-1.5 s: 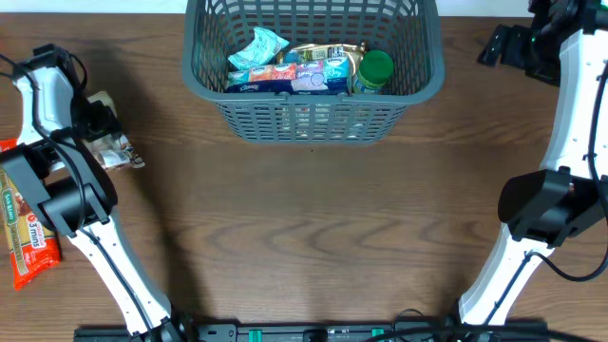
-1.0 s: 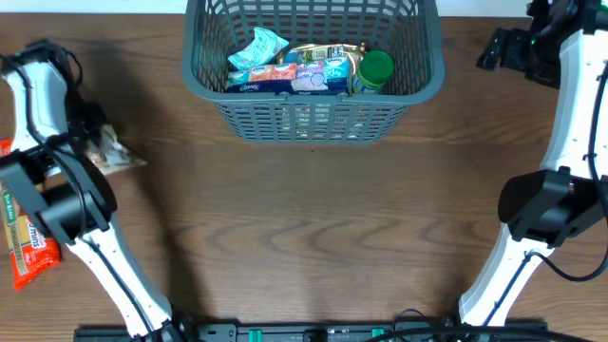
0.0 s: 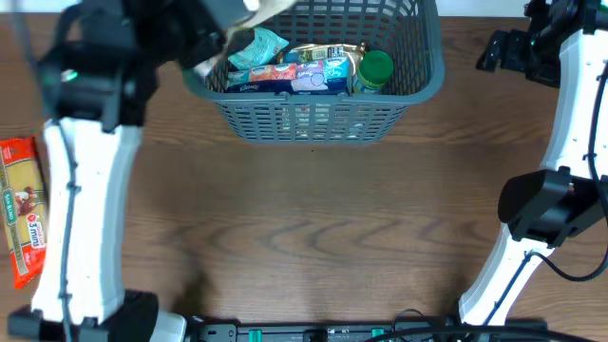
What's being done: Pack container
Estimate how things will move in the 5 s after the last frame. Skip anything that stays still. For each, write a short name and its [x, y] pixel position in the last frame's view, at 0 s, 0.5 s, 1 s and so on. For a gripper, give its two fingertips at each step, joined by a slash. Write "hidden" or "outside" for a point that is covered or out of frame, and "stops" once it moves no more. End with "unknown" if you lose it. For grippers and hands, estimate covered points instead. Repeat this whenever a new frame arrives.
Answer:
beige and brown snack pouch: [231, 23] [250, 39] [270, 56] [274, 59] stops
orange spaghetti packet: [26, 211] [26, 211] [26, 211] [26, 211] [26, 211] [26, 211] [25, 210] [25, 209] [41, 198] [76, 150] [84, 68]
robot's left gripper: outside [277, 25]/[277, 26] [274, 22]/[284, 69] outside/[262, 23] outside/[21, 86] outside outside/[40, 197] [2, 212]/[51, 203] [24, 205]/[34, 203] [71, 157]/[76, 156] [165, 13]/[171, 19]
robot's right gripper: [485, 66]/[534, 78] [484, 68]/[534, 80] [484, 69]/[534, 81] [484, 70]/[534, 82] [484, 69]/[534, 81] [485, 67]/[534, 79] [484, 68]/[534, 80] [474, 70]/[523, 82] stops

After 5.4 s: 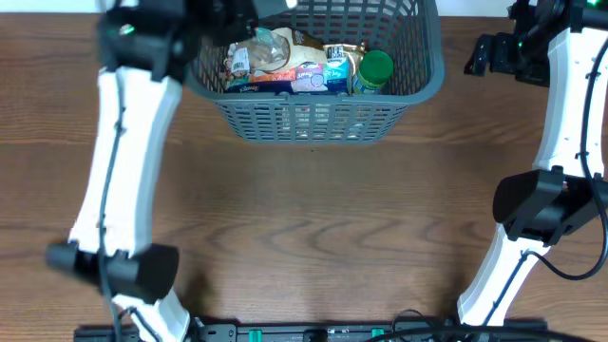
robot's left gripper: outside [306, 52]/[307, 57] [285, 27]/[299, 74] [135, 38]/[197, 66] [116, 97]/[184, 120] [143, 162]/[200, 180] stops
robot's right gripper: [472, 70]/[522, 79] [472, 74]/[522, 82] [475, 56]/[525, 64] [494, 12]/[550, 21] [491, 39]/[554, 49] [427, 64]/[496, 61] [422, 137]/[485, 136] [420, 200]/[476, 197] [421, 204]/[476, 200] [439, 195]/[497, 193] [428, 185]/[481, 183]

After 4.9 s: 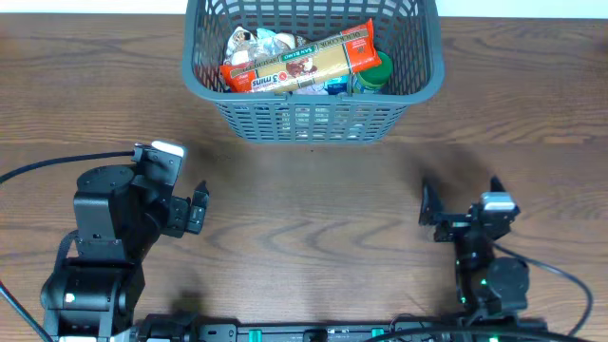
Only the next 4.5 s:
robot's left gripper: [143, 165]/[201, 183] [144, 165]/[201, 183] [144, 165]/[200, 183] [143, 165]/[200, 183] [132, 183]/[195, 195] [148, 179]/[205, 186] [149, 192]/[202, 192] stops
robot's right gripper: [430, 180]/[484, 179] [424, 191]/[476, 188] stops

